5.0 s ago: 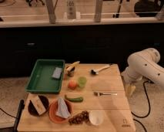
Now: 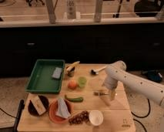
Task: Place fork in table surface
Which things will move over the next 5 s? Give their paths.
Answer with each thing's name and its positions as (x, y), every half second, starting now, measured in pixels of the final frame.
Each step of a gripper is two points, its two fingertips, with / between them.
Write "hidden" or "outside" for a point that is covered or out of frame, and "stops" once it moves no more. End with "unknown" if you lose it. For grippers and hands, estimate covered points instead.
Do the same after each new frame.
robot's right gripper: (111, 101)/(103, 88) (113, 101)/(104, 87) (114, 101)/(105, 87) (115, 101)/(107, 87) (116, 100)/(107, 87) (116, 100)/(107, 87) (117, 100)/(108, 87) (115, 102)/(106, 88) (113, 103)/(103, 90) (110, 102)/(103, 92) (106, 97)/(104, 95)

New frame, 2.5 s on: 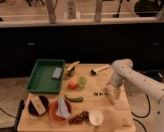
robot's right gripper: (116, 100)/(107, 87) (117, 100)/(108, 87) (115, 102)/(106, 88) (113, 103)/(103, 90) (110, 102)/(103, 92) (106, 97)/(104, 95) (106, 97)/(106, 96) (106, 97)/(105, 96) (106, 91)/(106, 90) (106, 87)/(106, 87) (107, 88)/(106, 87)

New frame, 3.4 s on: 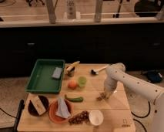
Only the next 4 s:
robot's right gripper: (106, 97)/(105, 96) (106, 93)/(106, 92) (106, 88)/(106, 87) (107, 88)/(106, 87) (107, 89)/(107, 88) (108, 92)/(107, 91) (108, 96)/(107, 95) (108, 98)/(108, 97) (109, 99)/(107, 98)

